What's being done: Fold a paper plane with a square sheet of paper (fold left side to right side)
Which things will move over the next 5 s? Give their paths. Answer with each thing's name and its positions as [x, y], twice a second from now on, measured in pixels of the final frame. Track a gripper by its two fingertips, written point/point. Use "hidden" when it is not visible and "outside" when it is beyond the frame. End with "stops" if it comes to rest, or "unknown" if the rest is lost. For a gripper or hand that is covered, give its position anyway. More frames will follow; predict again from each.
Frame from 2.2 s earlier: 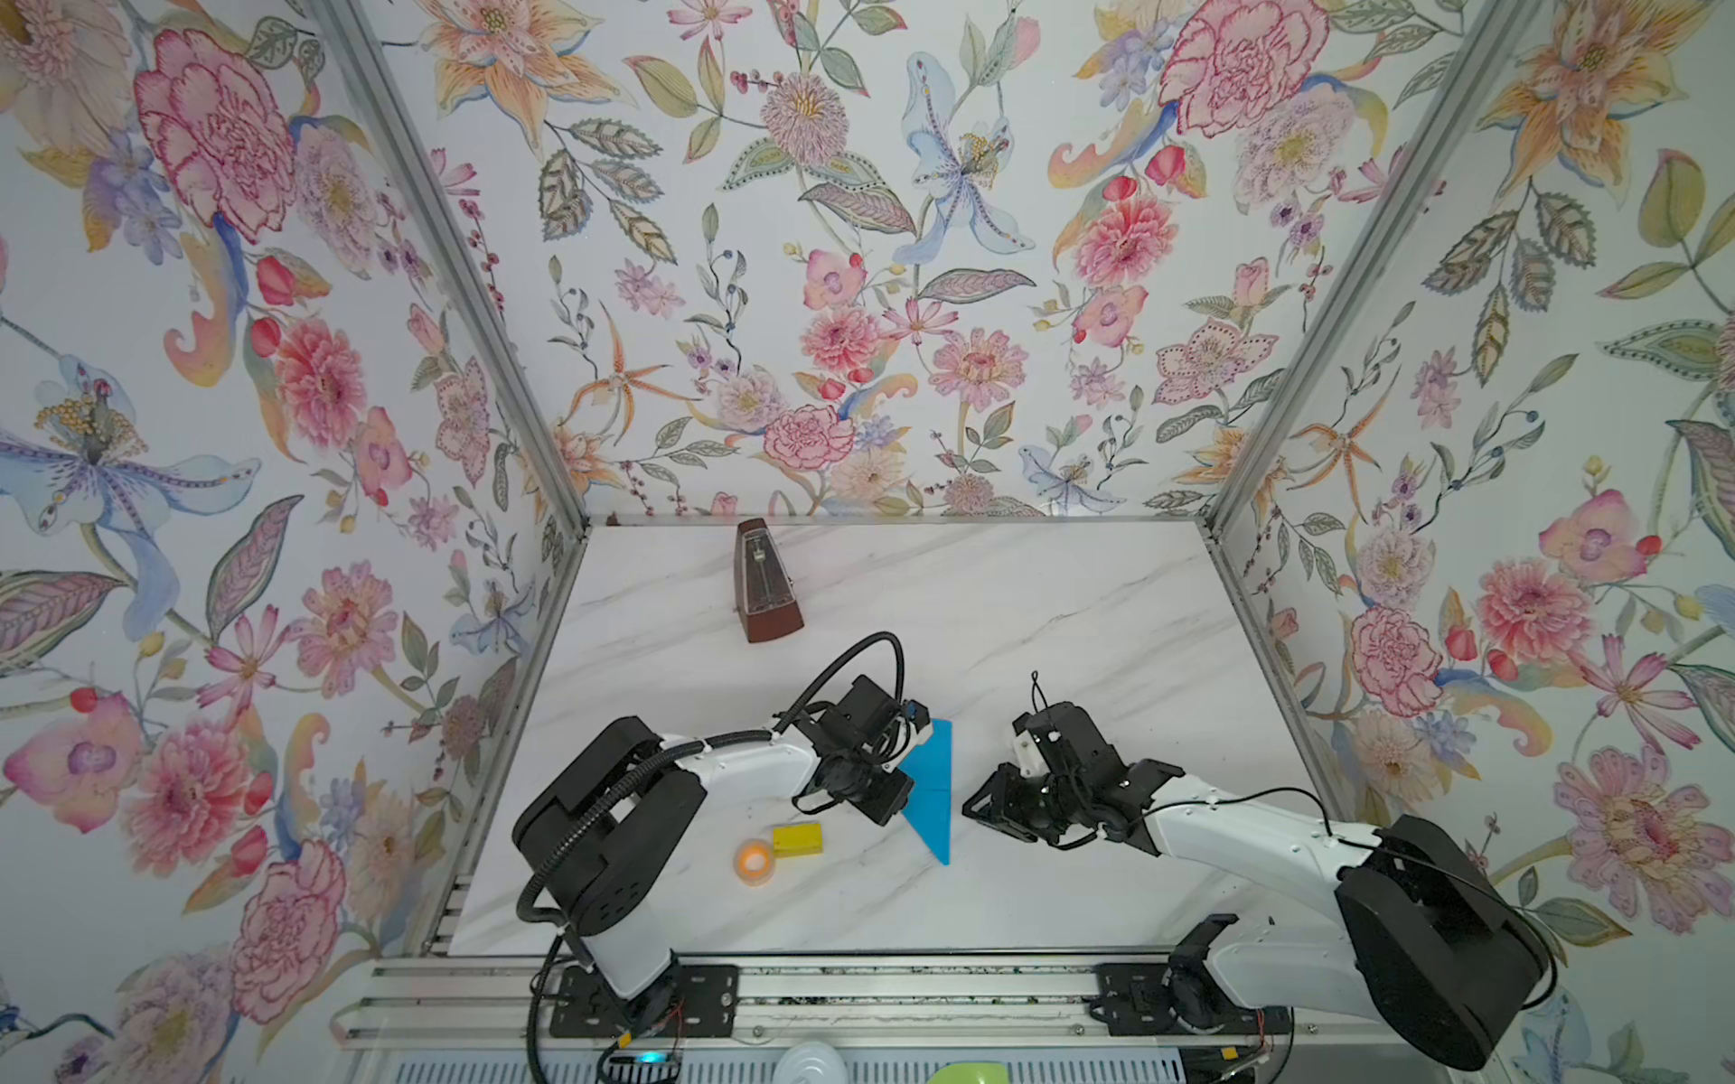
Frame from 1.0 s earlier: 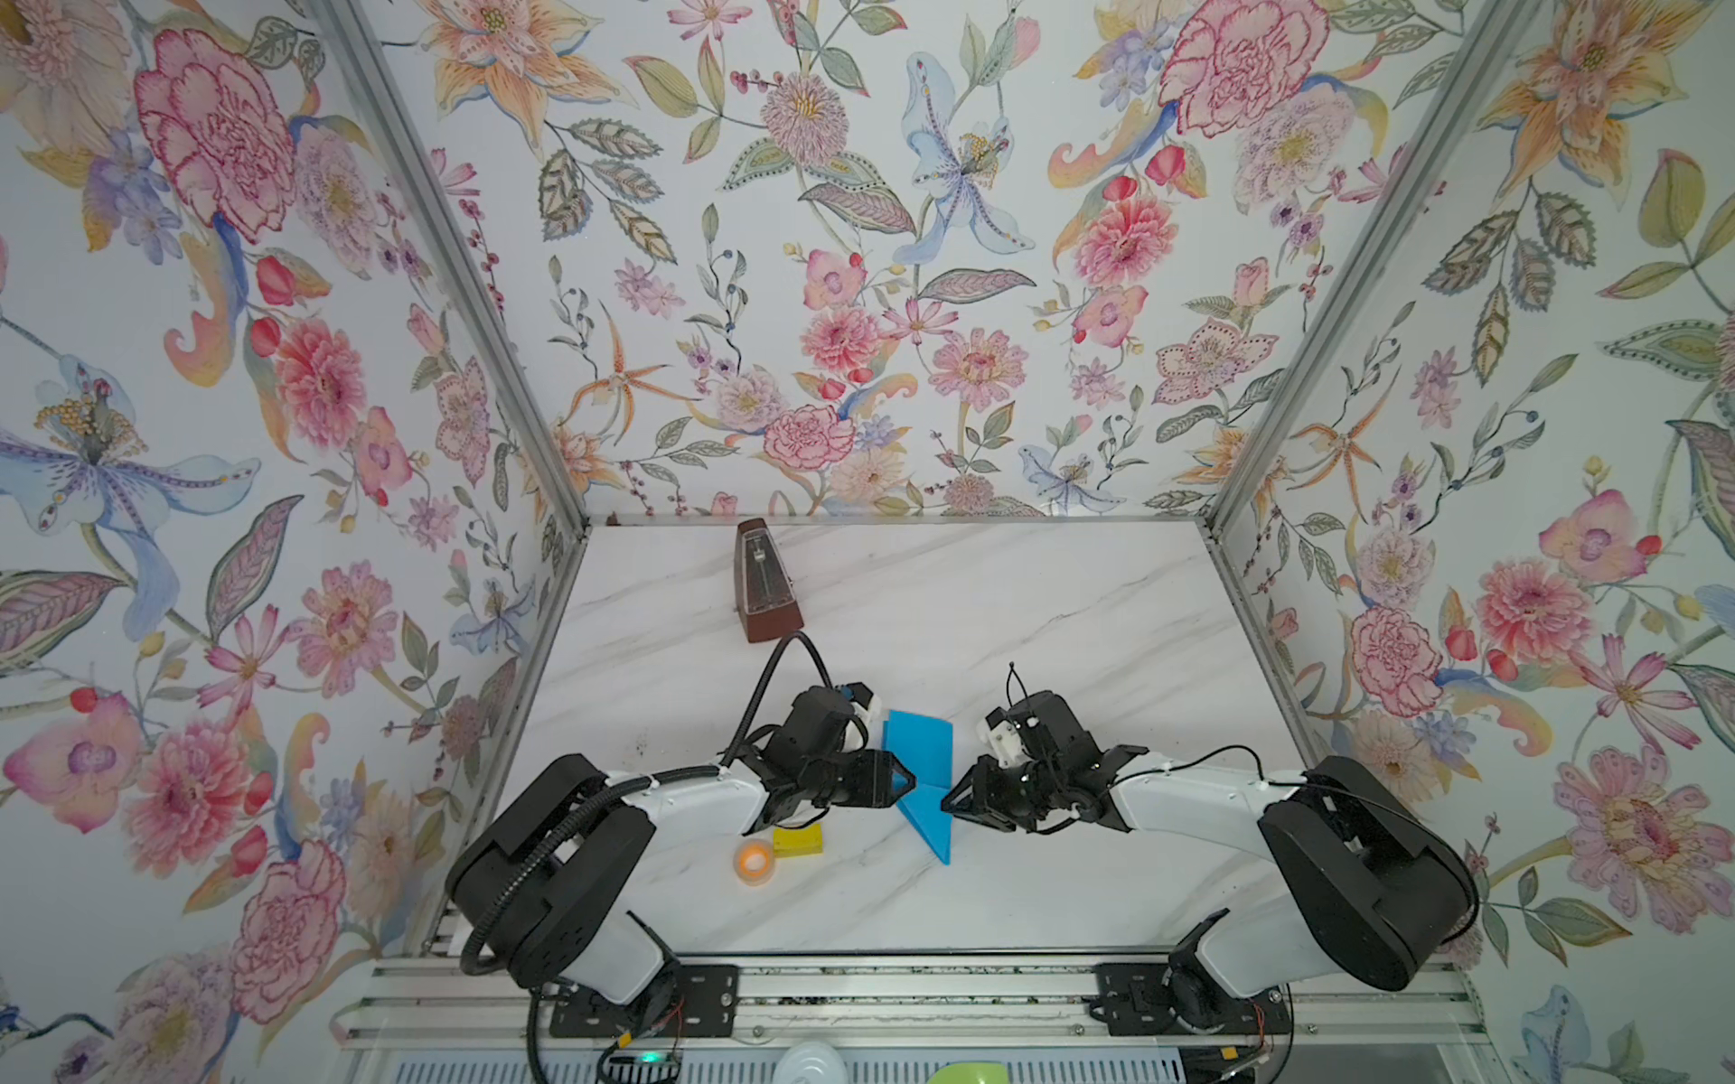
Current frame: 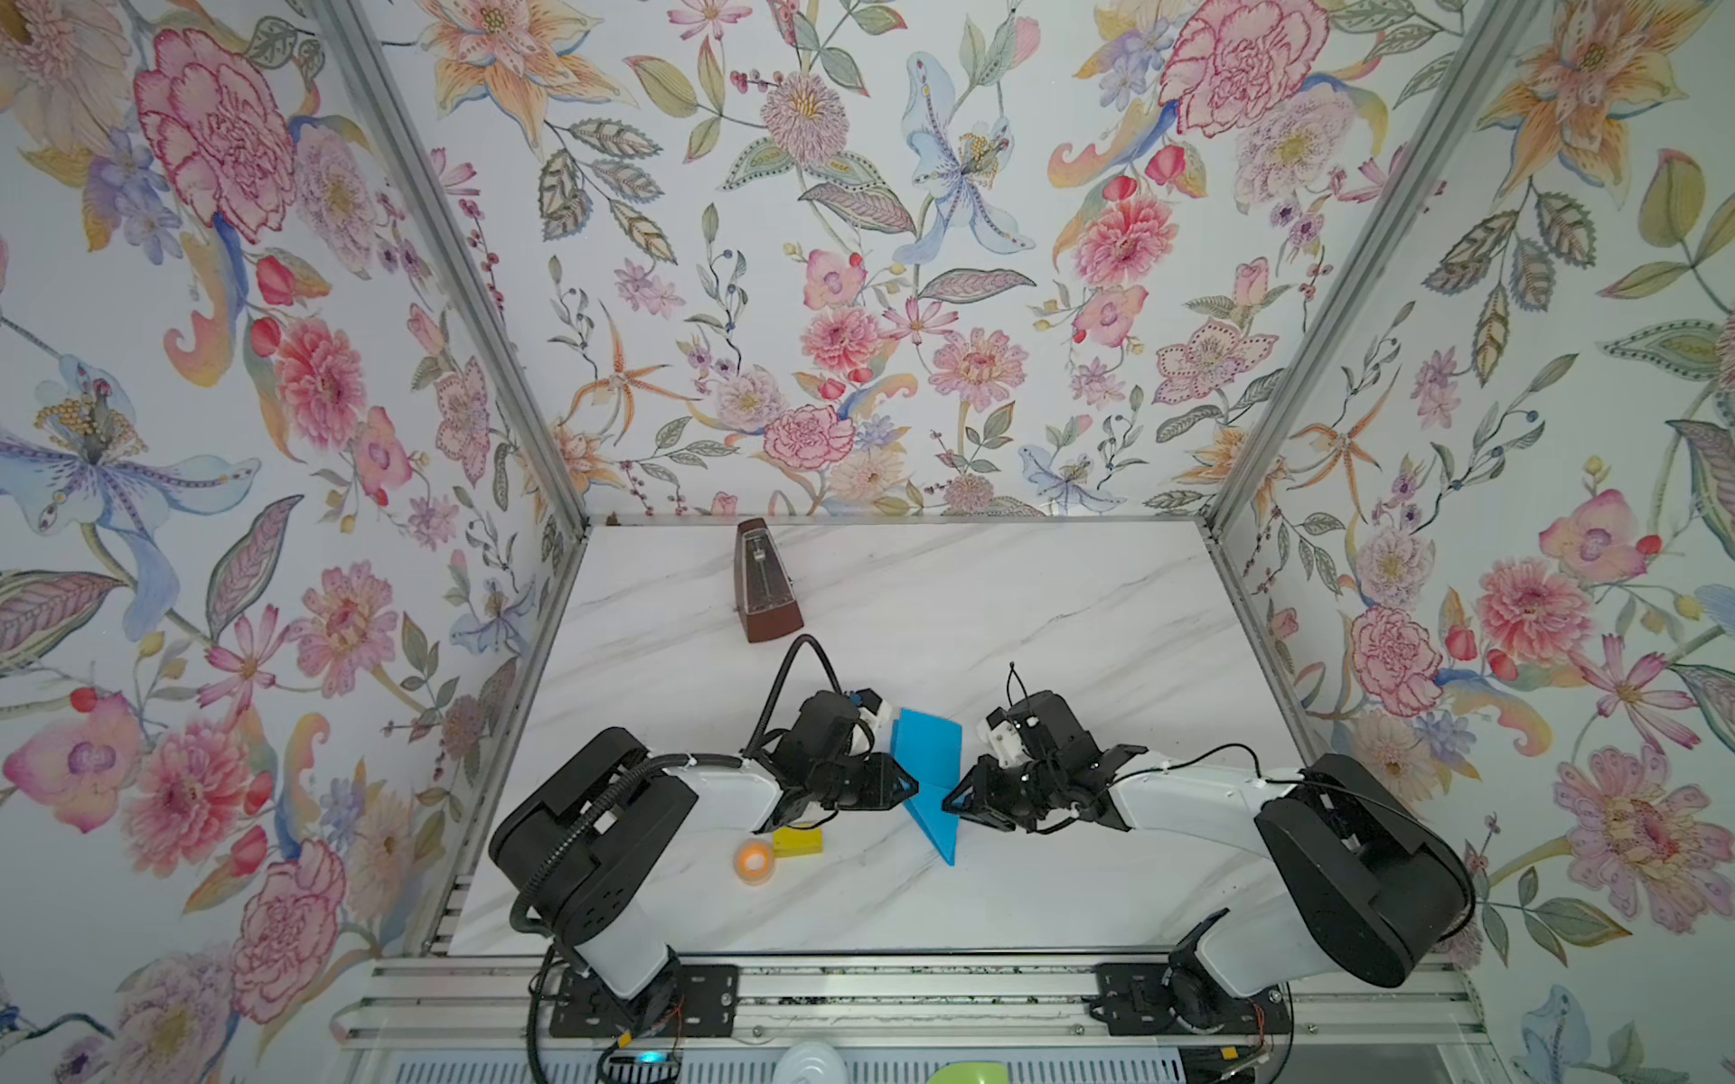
robot's left gripper: [908, 788]/[917, 788] [906, 796]/[907, 796] [904, 798]/[904, 798] [902, 796]/[902, 796] [900, 795]/[901, 795] [897, 793]/[897, 793] [888, 795]/[890, 795] [884, 795]/[884, 795] [882, 788]/[882, 788] [897, 782]/[898, 782] [915, 780]/[915, 780]
robot's right gripper: [944, 805]/[953, 810] [944, 804]/[954, 810] [937, 798]/[949, 808] [934, 815]/[944, 825] [926, 830]/[933, 837] [929, 839]/[932, 841] [930, 843]/[930, 843] [927, 844]/[927, 844] [920, 840]/[920, 840] stops

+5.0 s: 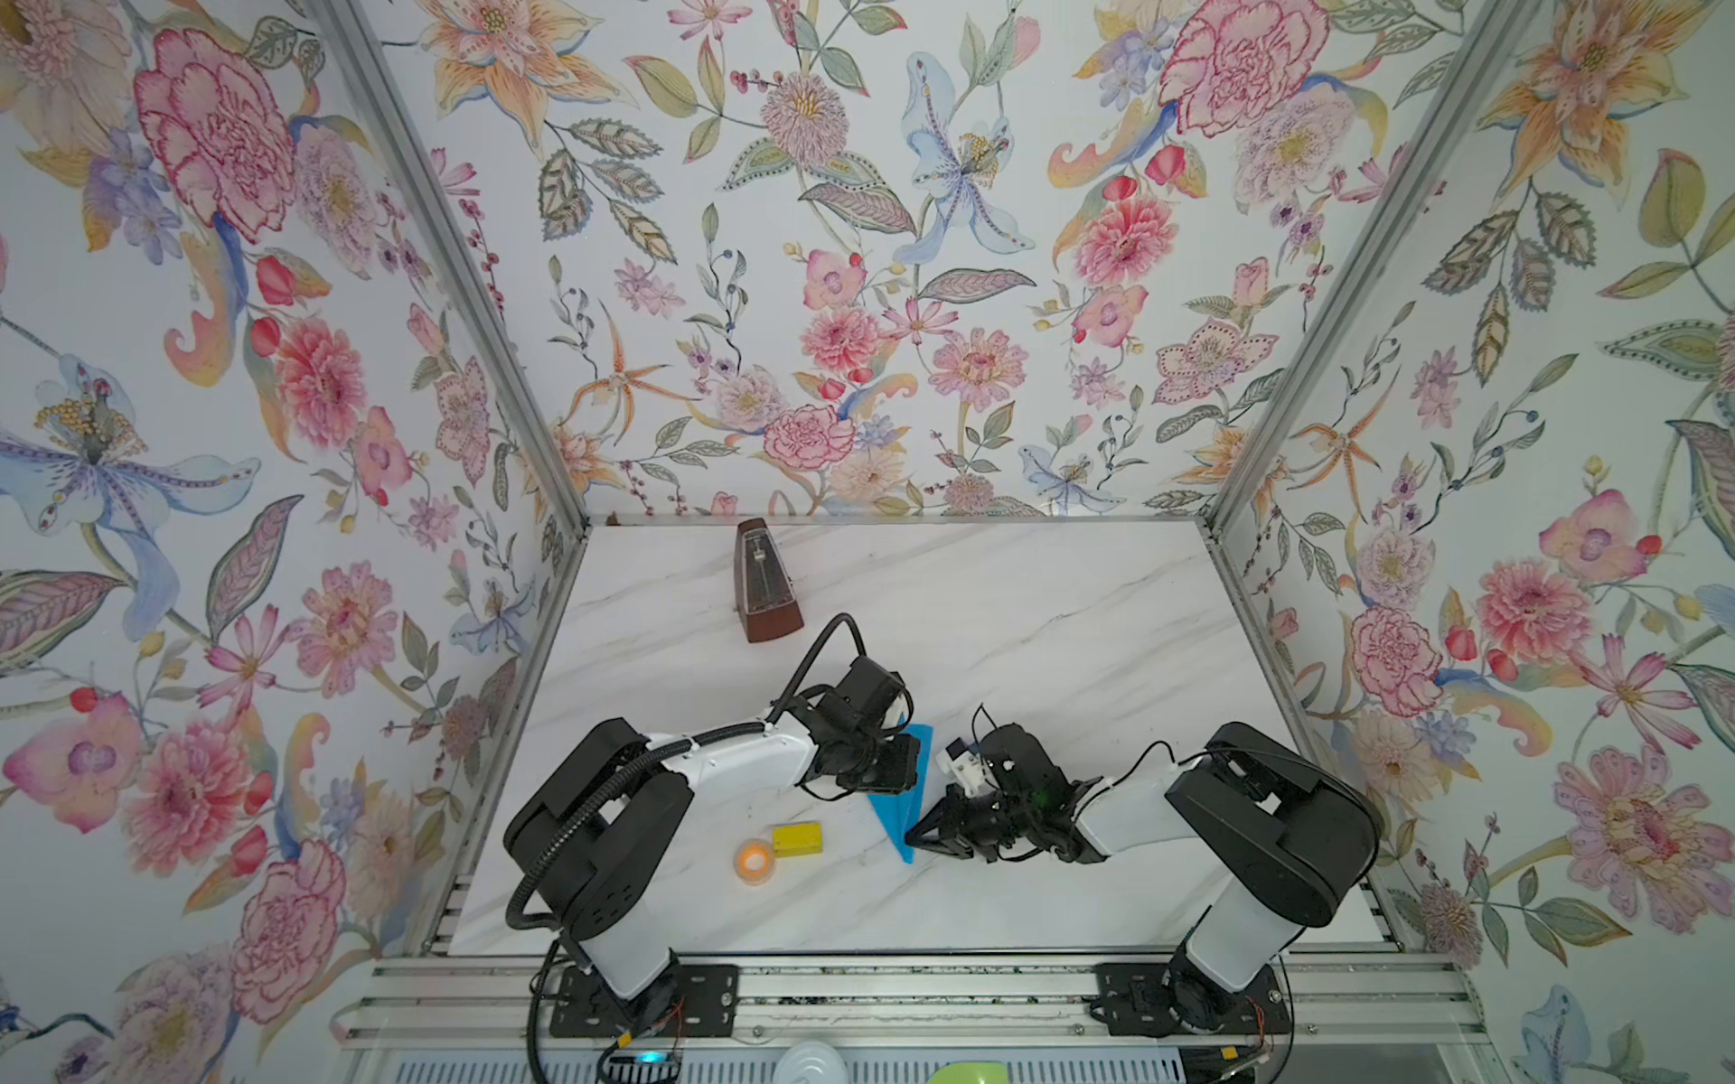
robot's right gripper: [907, 842]/[907, 842] [907, 842]/[907, 842] [907, 842]/[907, 842] [937, 843]/[942, 846] [922, 819]/[931, 825] [916, 821]/[920, 824] [923, 832]/[923, 832] [939, 829]/[945, 833] [916, 809]/[917, 810] [922, 830]/[922, 830] [922, 831]/[922, 831]

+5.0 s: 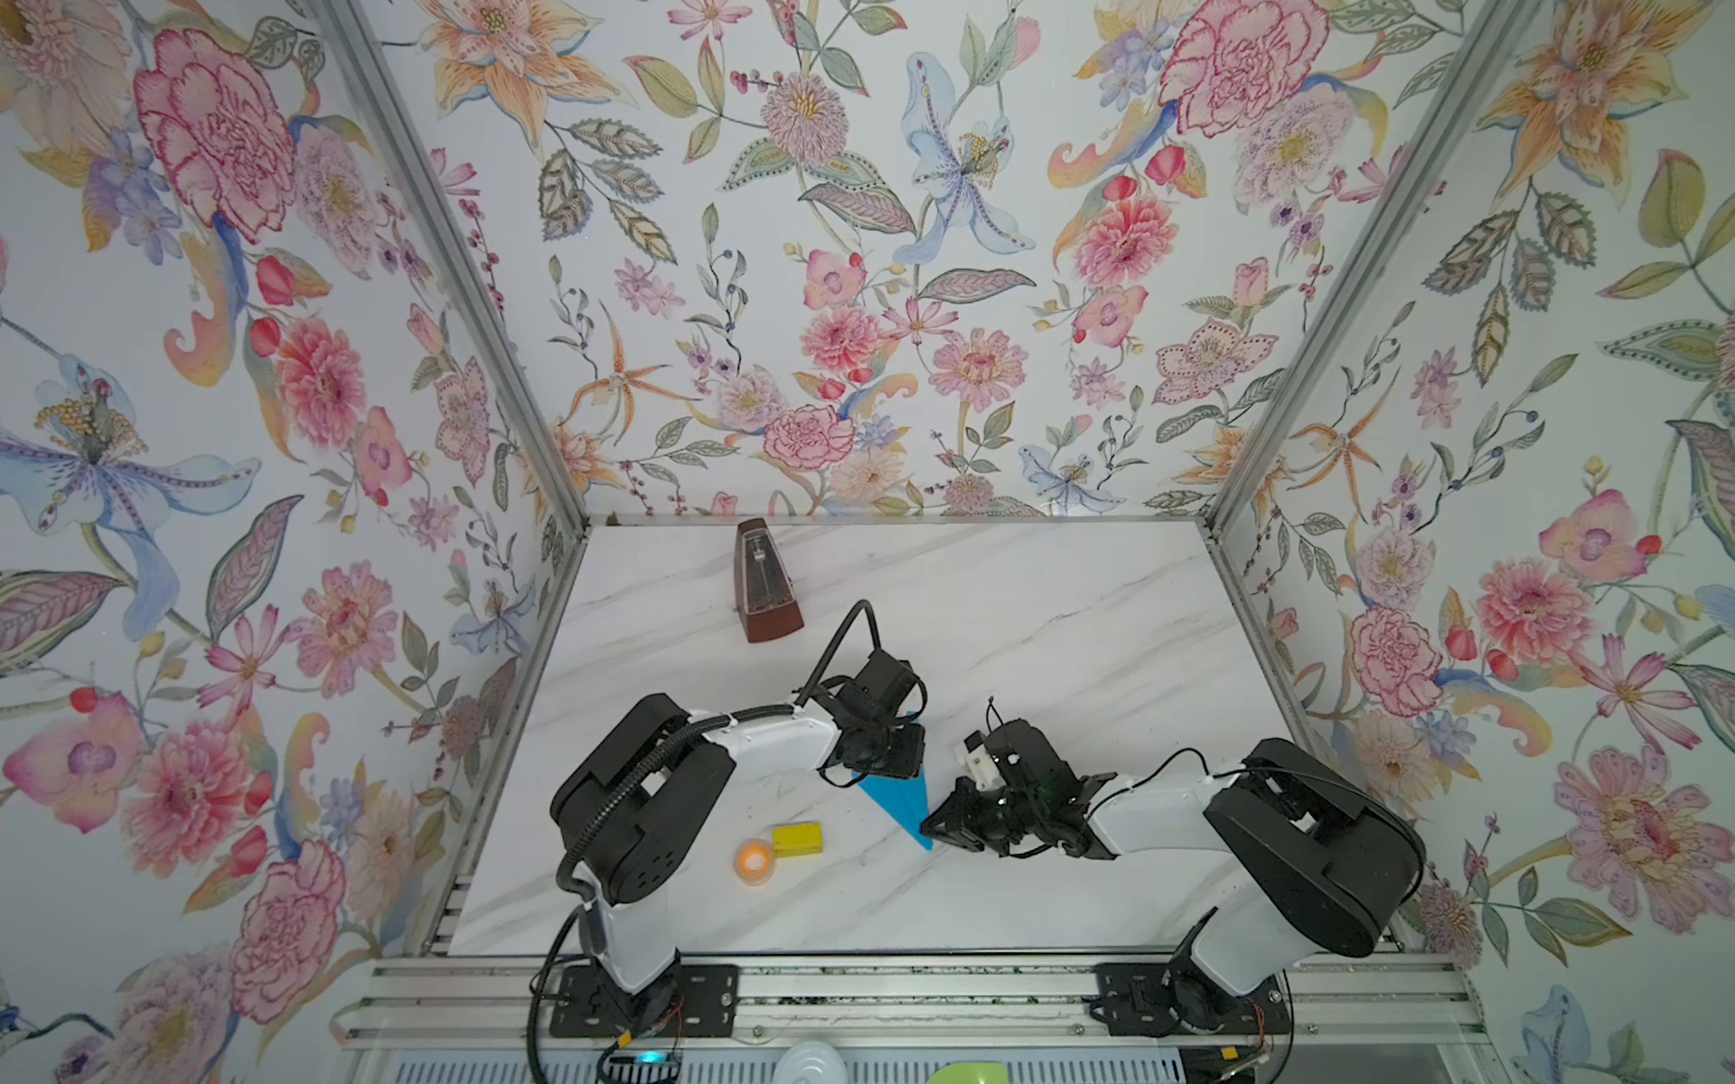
robot's left gripper: [909, 759]/[918, 760] [914, 770]/[919, 773] [914, 803]/[914, 803] [913, 804]/[913, 804] [903, 774]/[903, 774] [881, 747]/[881, 747] [849, 728]/[850, 728] [880, 746]/[880, 746] [873, 750]/[873, 750] [864, 729]/[864, 729] [845, 713]/[845, 713]

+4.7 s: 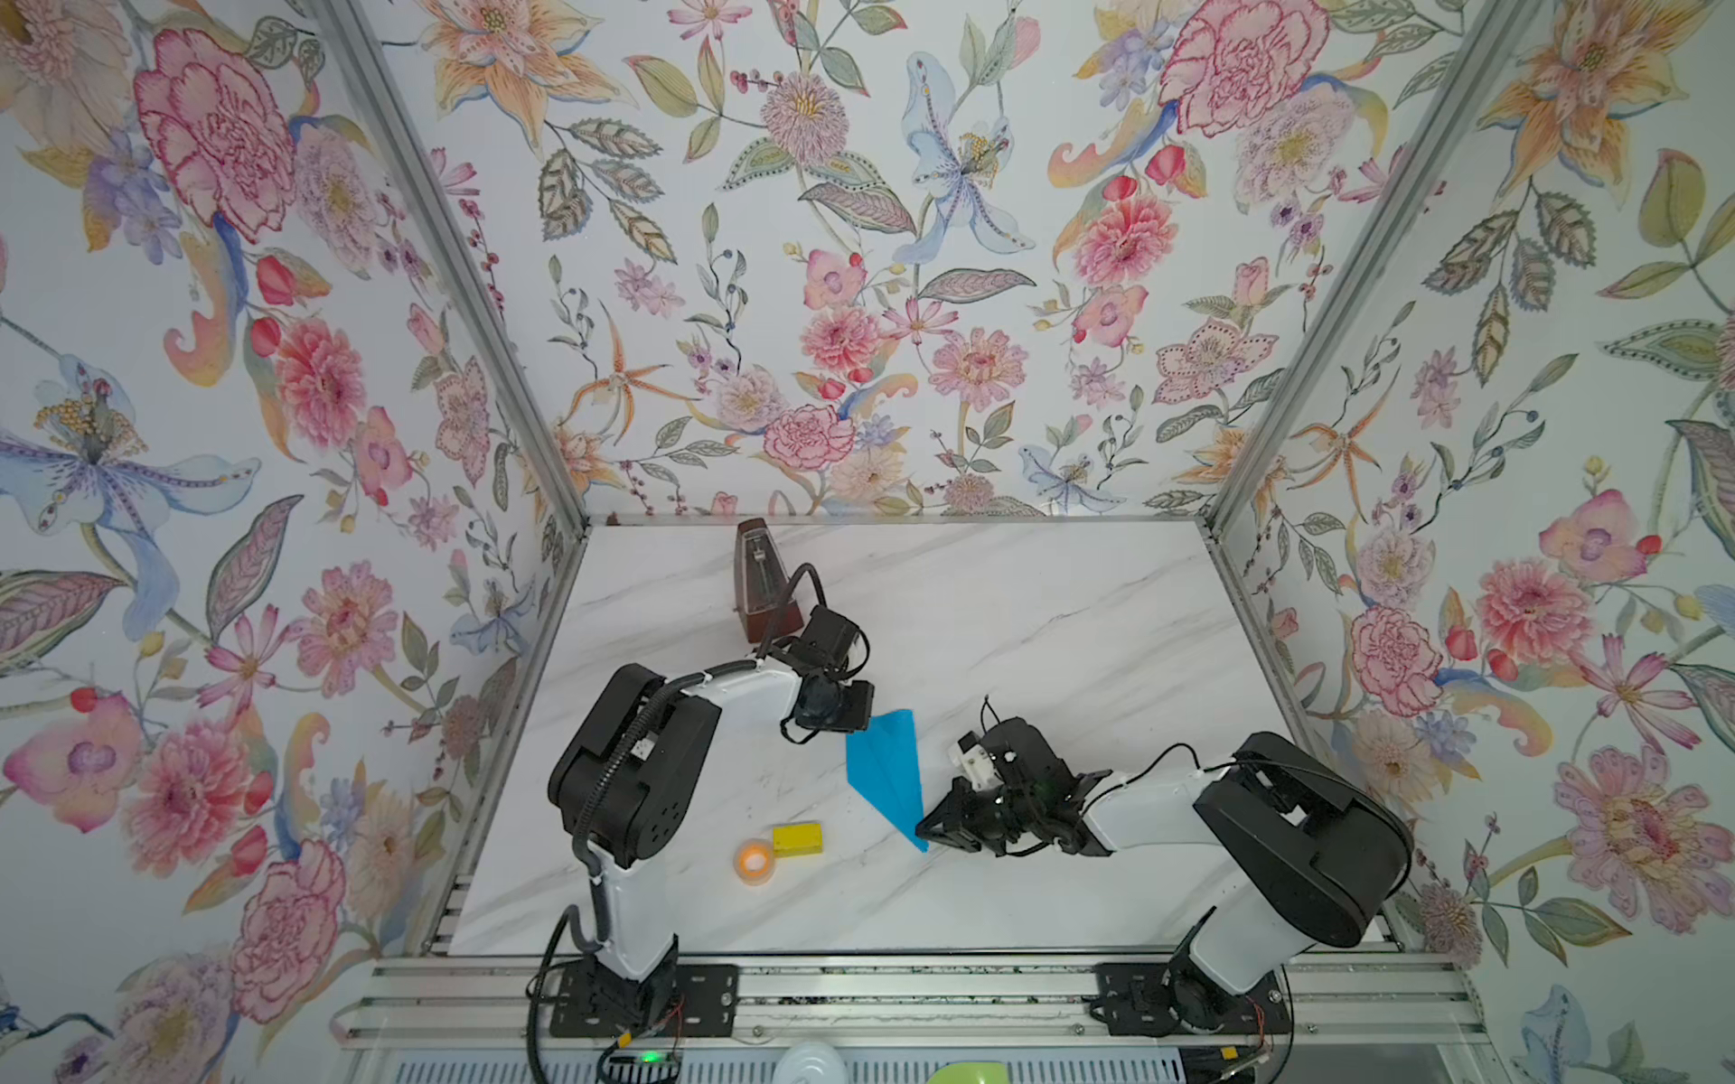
robot's left gripper: [858, 717]/[859, 717] [870, 717]/[871, 717] [910, 801]/[910, 801] [914, 814]/[915, 814] [909, 814]/[910, 814] [893, 789]/[893, 789] stops
robot's right gripper: [918, 833]/[918, 833] [917, 834]/[917, 834] [916, 834]/[916, 834] [916, 834]/[916, 834] [916, 834]/[916, 834] [916, 835]/[916, 835] [923, 827]/[928, 830] [930, 774]/[941, 783] [913, 762]/[919, 768] [922, 745]/[934, 754] [907, 745]/[916, 753]

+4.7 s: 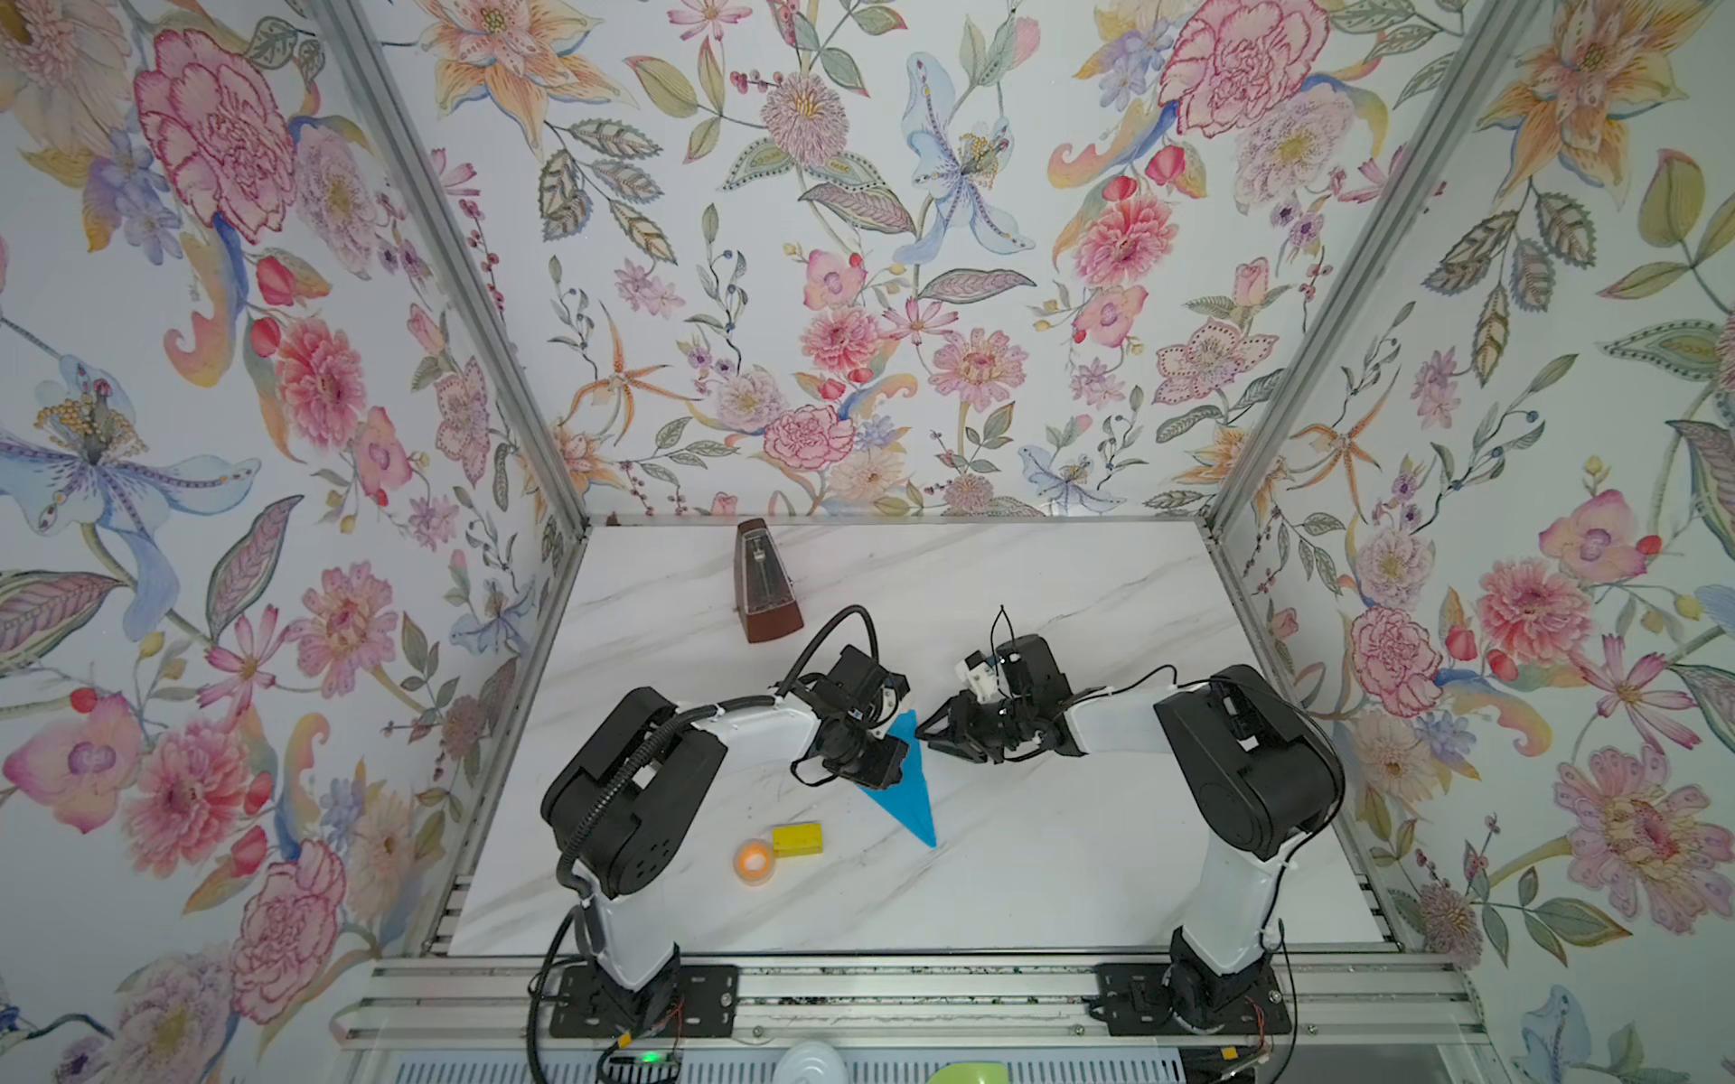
blue folded paper: [892, 770] [892, 770] [895, 766] [917, 744] [958, 729] [927, 780] stops
robot's left gripper: [899, 779]/[899, 779] [899, 779]/[899, 779] [897, 781]/[897, 781] [882, 724]/[887, 726] [808, 689]/[838, 695] [790, 729]/[820, 728] [867, 776]/[868, 776] [890, 766]/[890, 766] [873, 743]/[883, 743] [892, 789]/[919, 795] [893, 802]/[911, 807]
robot's right gripper: [916, 735]/[928, 744] [908, 754]/[915, 760] [913, 764]/[915, 766] [936, 730]/[936, 730] [959, 721]/[959, 721] [887, 770]/[907, 766] [972, 788]/[979, 789] [926, 836]/[930, 836] [932, 812]/[936, 813] stops

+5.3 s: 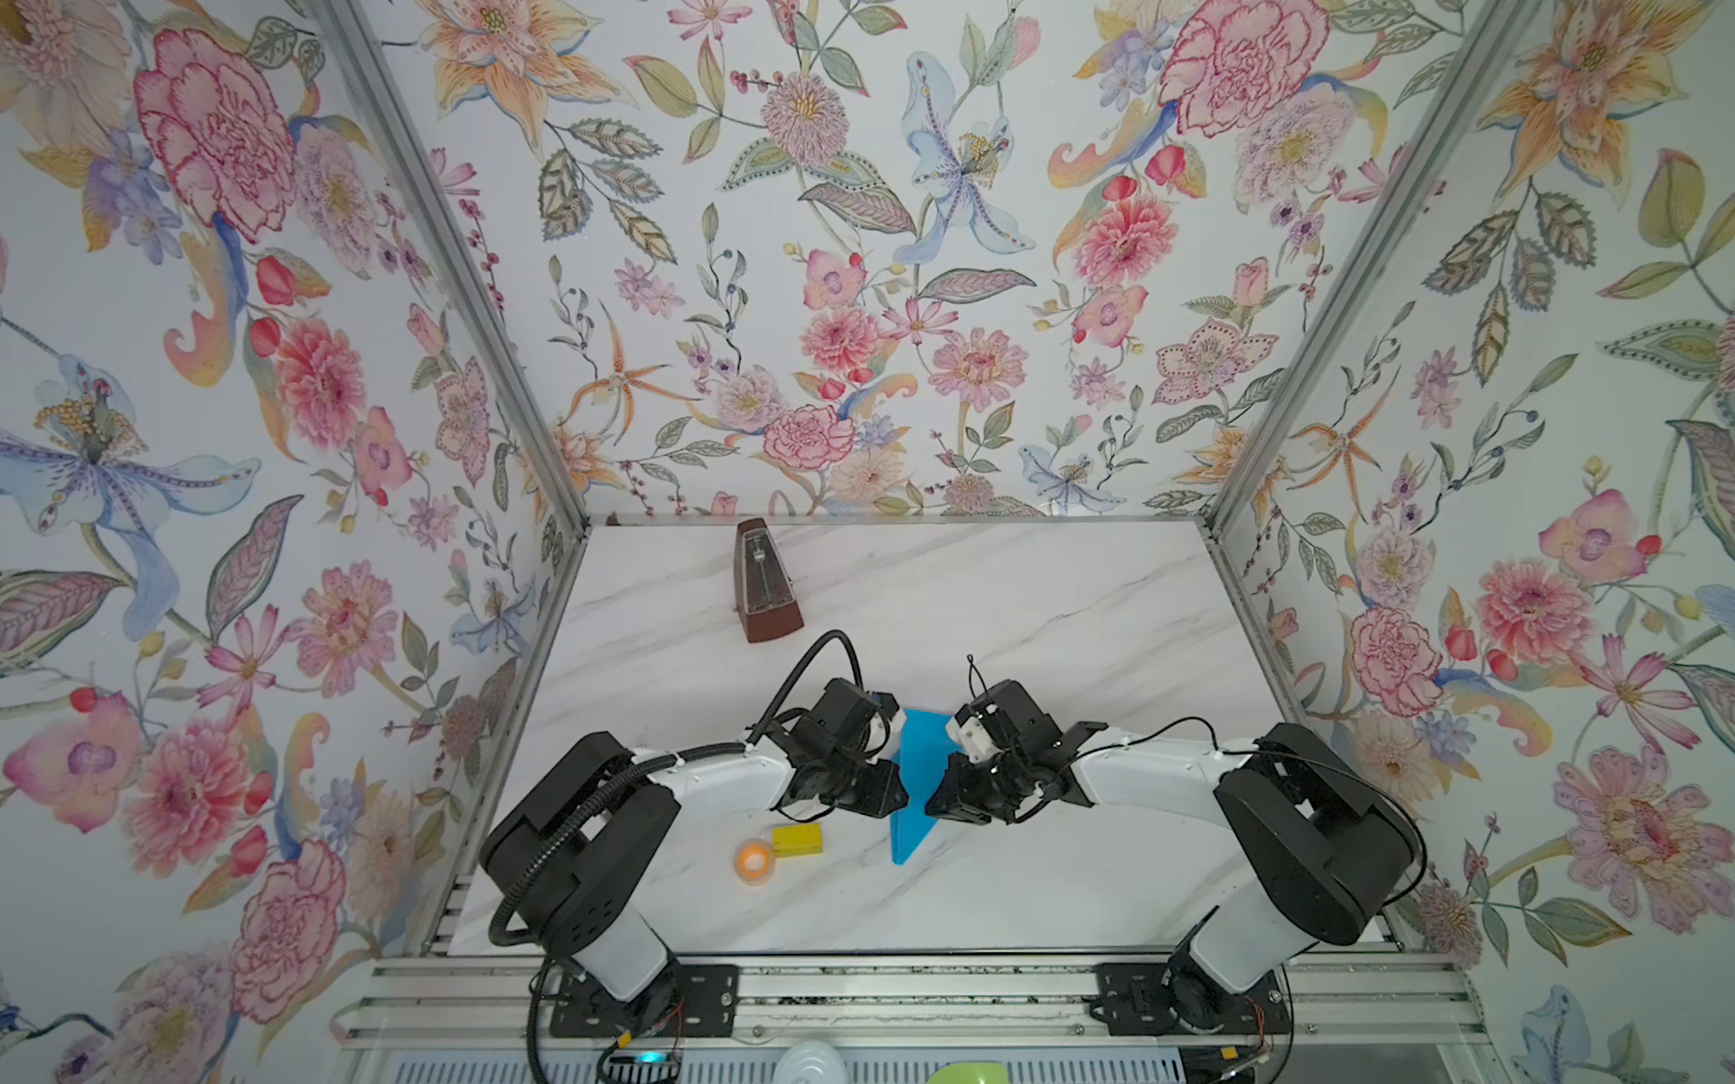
robot's right gripper: [926, 810]/[930, 811] [926, 810]/[930, 811] [942, 788]/[953, 794] [948, 788]/[958, 797] [952, 777]/[961, 788] [949, 782]/[955, 792] [956, 781]/[956, 782] [960, 790]/[960, 790] stops

